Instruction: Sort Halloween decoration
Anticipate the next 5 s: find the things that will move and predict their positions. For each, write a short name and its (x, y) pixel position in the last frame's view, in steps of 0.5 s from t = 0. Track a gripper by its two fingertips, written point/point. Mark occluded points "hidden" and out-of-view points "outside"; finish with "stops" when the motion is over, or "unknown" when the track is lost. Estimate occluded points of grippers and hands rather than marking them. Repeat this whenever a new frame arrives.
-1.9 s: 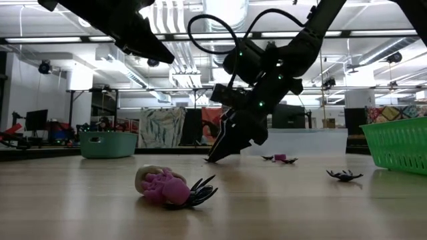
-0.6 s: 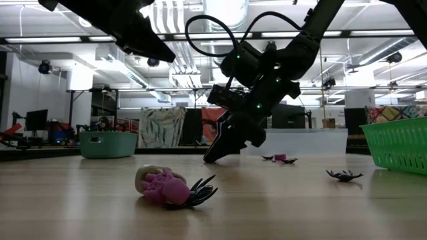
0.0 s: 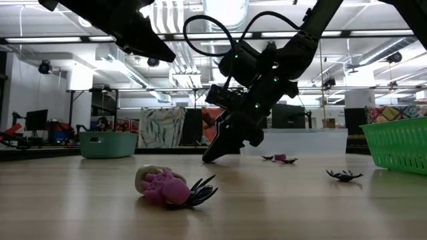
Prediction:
black plastic spider: (211, 160) (211, 160) (211, 160) (211, 160) (211, 160) (211, 160) (211, 160) (212, 155) (213, 148) (214, 142) (234, 120)
robot's left gripper: (173, 60)/(174, 58) (173, 60)/(174, 58) (174, 67)/(175, 66) (186, 88)/(188, 87) (185, 76)/(186, 74) stops
robot's right gripper: (205, 163)/(205, 162) (205, 147)/(205, 146) (214, 145)/(214, 145) (218, 138)/(215, 138) (208, 138)/(203, 136) (210, 152)/(203, 147) (213, 165)/(206, 162) (213, 164)/(209, 162) (212, 161)/(209, 160) (213, 145)/(210, 145) (229, 108)/(227, 110)

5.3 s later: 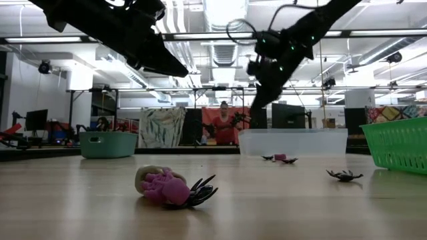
robot's left gripper: (185, 75)/(187, 74) (185, 75)/(187, 74) (184, 76)/(186, 74) (163, 84)/(166, 79) (63, 82)/(75, 74) outside outside outside outside (28, 98)/(31, 98) (105, 67)/(106, 66)
robot's right gripper: (249, 112)/(250, 112) (271, 137)/(276, 138) (271, 129)/(278, 130) (264, 88)/(270, 92) (259, 73)/(263, 78) (258, 74)/(261, 80) (257, 71)/(260, 77) (257, 71)/(260, 77) (257, 71)/(260, 77) (257, 69)/(258, 75) (257, 52)/(256, 61)

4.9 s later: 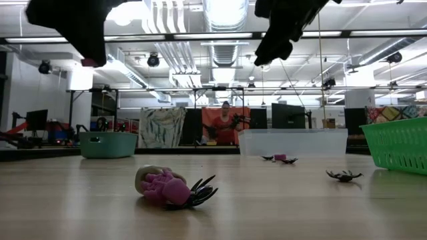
small pink toy: (90, 63) (120, 75) (120, 103) (119, 125) (119, 128) hidden hidden hidden hidden hidden hidden
robot's left gripper: (99, 66)/(101, 65) (126, 75)/(127, 76) (123, 105)/(124, 106) (122, 127)/(123, 127) (124, 130)/(125, 130) (126, 135)/(127, 136) (123, 136)/(129, 136) (123, 130)/(128, 131) (164, 85)/(168, 82) (200, 41)/(201, 35) (242, 63)/(246, 59)
robot's right gripper: (256, 56)/(255, 65) (268, 44)/(264, 56) (279, 40)/(273, 53) (279, 40)/(273, 53) (279, 40)/(273, 53) (283, 43)/(277, 56) (282, 42)/(277, 56) (288, 43)/(285, 59) (316, 52)/(314, 72) (343, 75)/(342, 90) (324, 97)/(317, 102)

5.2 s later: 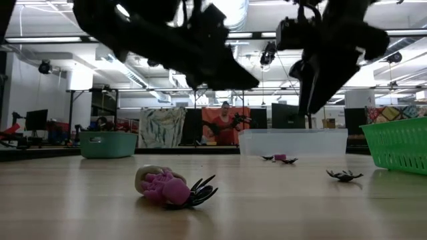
robot's left gripper: (251, 84)/(256, 82) (263, 114)/(266, 114) (265, 113)/(267, 113) (264, 117)/(266, 116) (261, 119)/(263, 119) (222, 97)/(224, 97) (212, 91)/(213, 90) (212, 91)/(214, 90) (212, 91)/(214, 90) (240, 95)/(242, 94) (275, 134)/(278, 135)
robot's right gripper: (312, 112)/(303, 114) (294, 134)/(286, 131) (291, 140)/(286, 138) (282, 127)/(280, 128) (291, 142)/(288, 140) (289, 163)/(285, 159) (286, 167)/(282, 163) (282, 158)/(282, 158) (278, 135)/(278, 135) (296, 128)/(296, 128) (300, 139)/(300, 139)

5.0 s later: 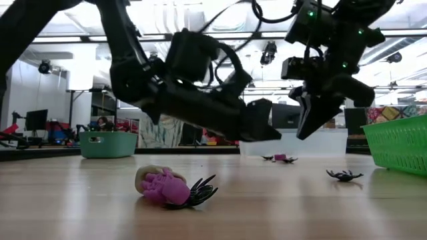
black plastic spider: (289, 161) hidden hidden hidden (280, 161) (280, 161) (279, 161) (278, 161) (278, 161) (276, 159) (274, 158)
robot's left gripper: (275, 134)/(278, 135) (291, 149)/(293, 149) (288, 161)/(290, 161) (284, 163)/(287, 163) (287, 140)/(290, 140) (263, 147)/(265, 148) (271, 161)/(273, 162) (270, 163)/(272, 164) (269, 164)/(271, 164) (258, 151)/(260, 151) (221, 116)/(222, 116)
robot's right gripper: (300, 139)/(300, 139) (300, 143)/(300, 143) (296, 143)/(293, 142) (292, 162)/(289, 160) (291, 164)/(289, 163) (289, 162)/(286, 162) (282, 163)/(281, 164) (280, 165)/(279, 166) (279, 164)/(279, 165) (278, 163)/(278, 163) (273, 145)/(273, 145)

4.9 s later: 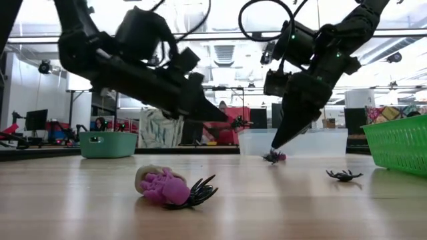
robot's left gripper: (225, 120)/(227, 120) (227, 119)/(228, 119) (252, 135)/(254, 135) (250, 134)/(252, 134) (250, 135)/(251, 135) (250, 135)/(252, 135) (250, 133)/(252, 133) (259, 137)/(261, 137) (261, 159)/(263, 159) (260, 159)/(262, 160) (265, 155)/(267, 156)
robot's right gripper: (273, 149)/(273, 149) (275, 139)/(275, 139) (277, 143)/(277, 143) (279, 151)/(273, 149) (281, 172)/(276, 168) (278, 165)/(278, 165) (271, 137)/(271, 137) (276, 131)/(276, 131) (281, 142)/(281, 143) (285, 149)/(285, 150) (286, 149)/(284, 150)

